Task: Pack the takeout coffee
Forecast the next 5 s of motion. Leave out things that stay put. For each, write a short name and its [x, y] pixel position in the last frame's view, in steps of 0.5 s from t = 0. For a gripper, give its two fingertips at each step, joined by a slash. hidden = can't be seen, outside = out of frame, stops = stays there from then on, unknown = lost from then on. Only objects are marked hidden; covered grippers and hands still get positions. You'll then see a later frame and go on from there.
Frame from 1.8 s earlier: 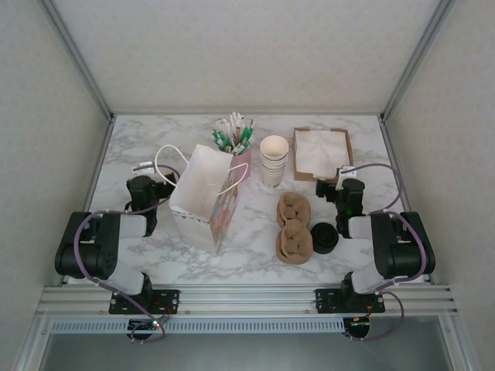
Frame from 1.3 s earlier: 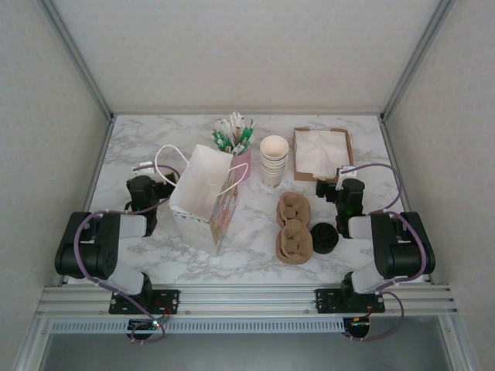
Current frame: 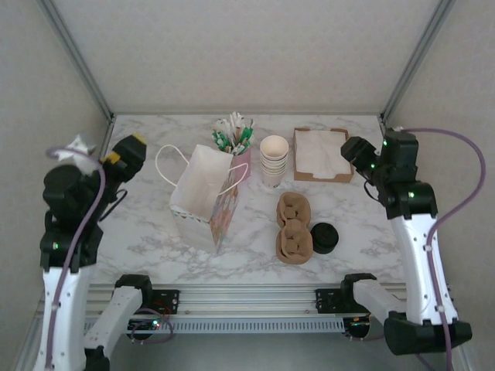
dark paper cup with white inside: [274, 152] [274, 152] [274, 152] [274, 152] [274, 152] [273, 152] [272, 151] [276, 134] [302, 126] [287, 175] [256, 214]
robot's left gripper: [122, 151]/[140, 136] [159, 168]/[178, 164] [156, 164]/[177, 162] [153, 164]/[175, 161] [154, 164]/[175, 161] [154, 164]/[176, 160] [154, 164]/[175, 160] [154, 164]/[175, 160] [153, 164]/[175, 160] [148, 163]/[171, 159] [148, 163]/[171, 159]
robot's right gripper: [349, 146]/[364, 160] [300, 150]/[311, 155] [286, 149]/[295, 153] [287, 148]/[294, 151] [286, 147]/[291, 150] [286, 149]/[289, 151] [287, 149]/[288, 149] [294, 132]/[294, 132] [322, 128]/[323, 128] [306, 173]/[306, 173] [272, 206]/[272, 206]

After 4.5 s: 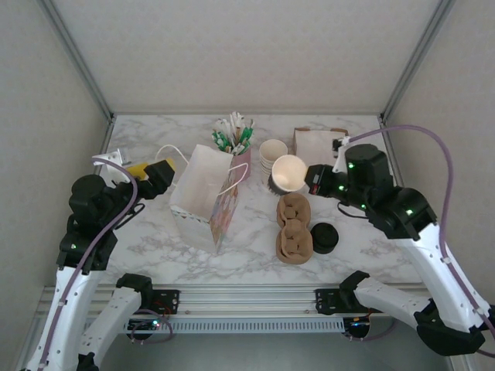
dark paper cup with white inside: [287, 175] [256, 214] [249, 229] stops
robot's right gripper: [307, 173]/[307, 173] [272, 205]/[272, 205] [263, 220]/[263, 220] [260, 223]/[260, 223] [258, 224]/[261, 224] [258, 222]/[267, 222] [295, 204]/[320, 209] [315, 227]/[338, 240] [318, 229]/[338, 244] [317, 227]/[336, 242] [316, 227]/[334, 242]

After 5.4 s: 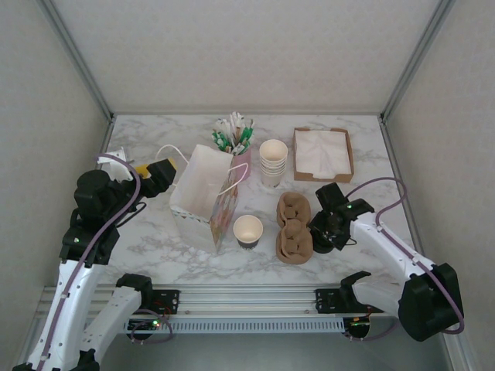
black plastic cup lid: [323, 236] [328, 229] [305, 217] [276, 221] [247, 230] stops
robot's right gripper: [317, 228]/[333, 241] [324, 223]/[341, 234] [302, 210]/[321, 213] [254, 226]/[273, 220] [243, 231]/[261, 225] stops

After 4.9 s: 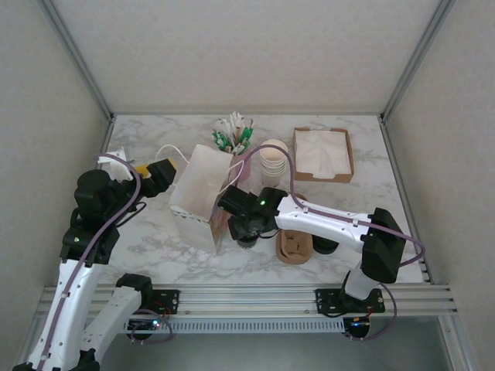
dark paper cup with white inside: [247, 231] [253, 233] [261, 236] [260, 238] stops
black plastic cup lid: [246, 228] [252, 230] [260, 233] stops
robot's right gripper: [239, 231]/[257, 226] [245, 233]/[263, 227] [250, 239]/[270, 230] [247, 240]/[271, 231] [249, 231]/[274, 229] [247, 230]/[273, 232] [250, 232]/[271, 233] [251, 234]/[271, 234] [249, 232]/[271, 232] [244, 229]/[269, 229] [250, 216]/[276, 214]

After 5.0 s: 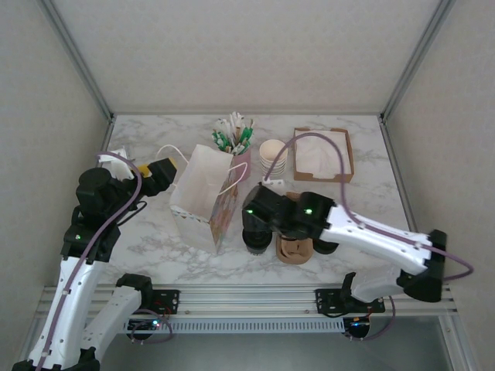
brown pulp cup carrier: [294, 227] [294, 227] [294, 227] [294, 227] [293, 227] [293, 226] [296, 224] [298, 219] [302, 213] [302, 206] [299, 198]
robot's left gripper: [150, 165]/[173, 159] [150, 165]/[173, 159] [151, 165]/[173, 159] [151, 166]/[173, 159] [151, 166]/[174, 159] [152, 166]/[174, 159] [148, 168]/[173, 161] [140, 182]/[168, 172] [164, 193]/[181, 189] [179, 199]/[181, 198] [176, 202]/[176, 202]
robot's right gripper: [250, 216]/[277, 214] [296, 216]/[314, 215] [294, 223]/[309, 222] [291, 224]/[304, 224] [288, 224]/[302, 224] [289, 224]/[299, 224] [292, 224]/[302, 224] [294, 218]/[304, 218] [297, 213]/[307, 213] [297, 203]/[308, 203] [294, 194]/[304, 194]

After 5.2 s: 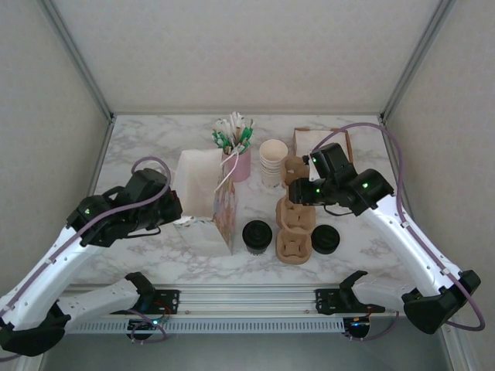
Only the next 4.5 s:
brown pulp cup carrier: [298, 195] [298, 187] [298, 177] [295, 163] [282, 159] [273, 156] [270, 157] [260, 157] [242, 157] [223, 157]
patterned paper bag with handles: [205, 202] [215, 202] [222, 202] [220, 202] [219, 202] [218, 202] [217, 201] [215, 201] stops
robot's left gripper: [177, 205]/[178, 205] [192, 207]/[193, 207] [193, 209]/[207, 205] [166, 189]/[198, 182] [174, 145]/[203, 150] [196, 149]/[215, 161] [202, 153]/[204, 154] [187, 157]/[189, 158] [179, 168]/[187, 169] [144, 160]/[172, 158]
robot's right gripper: [292, 193]/[303, 193] [291, 185]/[302, 186] [293, 175]/[305, 175] [289, 161]/[300, 161] [268, 156]/[280, 155] [269, 157]/[281, 156] [266, 160]/[278, 158] [256, 158]/[268, 155] [239, 158]/[251, 153] [223, 159]/[234, 154]

